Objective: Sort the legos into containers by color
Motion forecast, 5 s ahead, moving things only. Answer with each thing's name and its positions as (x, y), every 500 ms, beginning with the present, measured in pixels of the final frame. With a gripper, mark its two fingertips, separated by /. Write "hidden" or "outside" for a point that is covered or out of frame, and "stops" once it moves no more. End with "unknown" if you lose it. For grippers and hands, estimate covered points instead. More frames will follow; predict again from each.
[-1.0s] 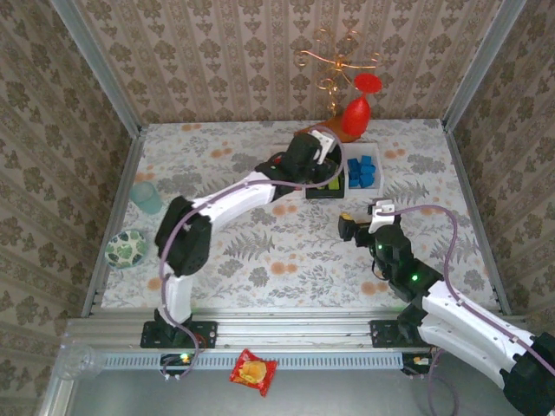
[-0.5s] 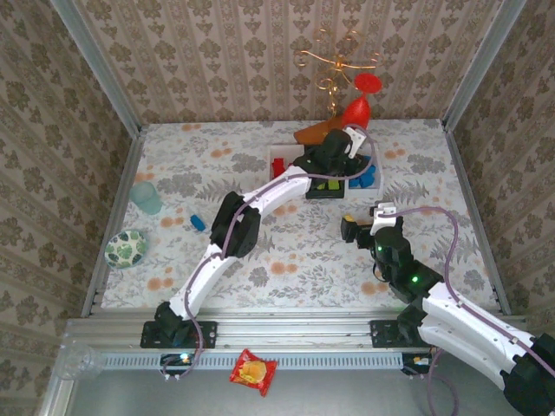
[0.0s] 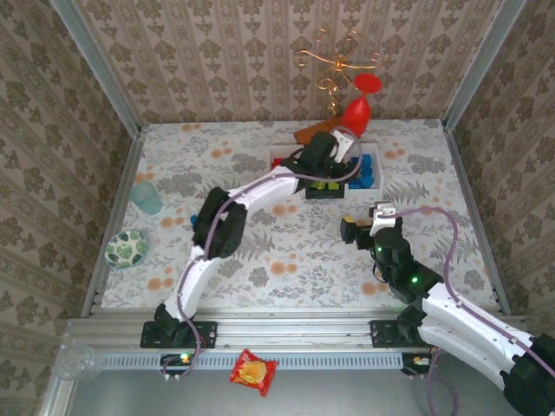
blue lego brick: (198, 223) hidden hidden (199, 224) hidden hidden hidden (368, 175) stops
robot's left gripper: (342, 160)/(356, 168) (232, 190)/(252, 192) (187, 222)/(208, 218) (193, 221)/(205, 218) (218, 210)/(225, 210) (300, 166)/(307, 168) (349, 161)/(354, 164) (360, 150)/(371, 156) (313, 161)/(328, 168) (214, 177)/(239, 179) (163, 186)/(195, 180)
robot's right gripper: (348, 216)/(381, 213) (323, 230)/(352, 219) (297, 248)/(318, 229) (297, 248)/(318, 228) (300, 242)/(323, 224) (339, 215)/(370, 209) (352, 215)/(383, 214) (353, 215)/(385, 215) (369, 211)/(402, 215) (365, 205)/(400, 207) (394, 186)/(429, 194)

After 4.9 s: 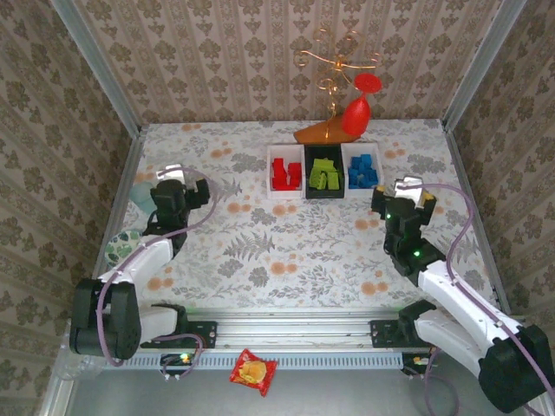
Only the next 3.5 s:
robot's left gripper: (167, 185)/(198, 180) (160, 188)/(191, 184) (167, 196)/(198, 196) stops
robot's right gripper: (386, 188)/(422, 194) (400, 188)/(433, 196) (387, 189)/(419, 193) (381, 193)/(413, 196) (375, 195)/(405, 196) stops

